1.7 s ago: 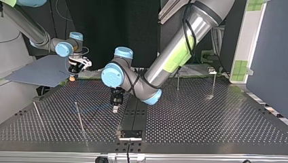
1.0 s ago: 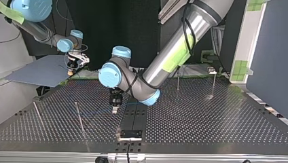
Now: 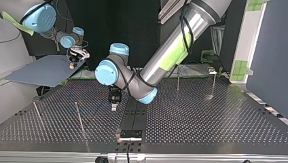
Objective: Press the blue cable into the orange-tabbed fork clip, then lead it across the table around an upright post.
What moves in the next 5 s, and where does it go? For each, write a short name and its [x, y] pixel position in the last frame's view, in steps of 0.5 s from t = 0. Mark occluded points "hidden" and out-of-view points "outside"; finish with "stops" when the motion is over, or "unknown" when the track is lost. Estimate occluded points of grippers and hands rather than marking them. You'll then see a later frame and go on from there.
robot's left gripper: [115, 106] [115, 103] [117, 98] [121, 99] [123, 94] [117, 96] [98, 104] [81, 101] [88, 99] [90, 98] [82, 97]

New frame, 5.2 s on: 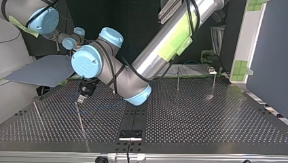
robot's left gripper: [83, 98] [90, 97] [97, 99] [97, 99] [97, 99] [97, 104] [98, 107] [100, 107] [105, 101] [108, 92] [114, 84]

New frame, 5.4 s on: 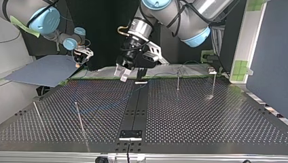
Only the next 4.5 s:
robot's left gripper: [121, 78] [137, 73] [152, 64] [157, 51] [163, 39] stops

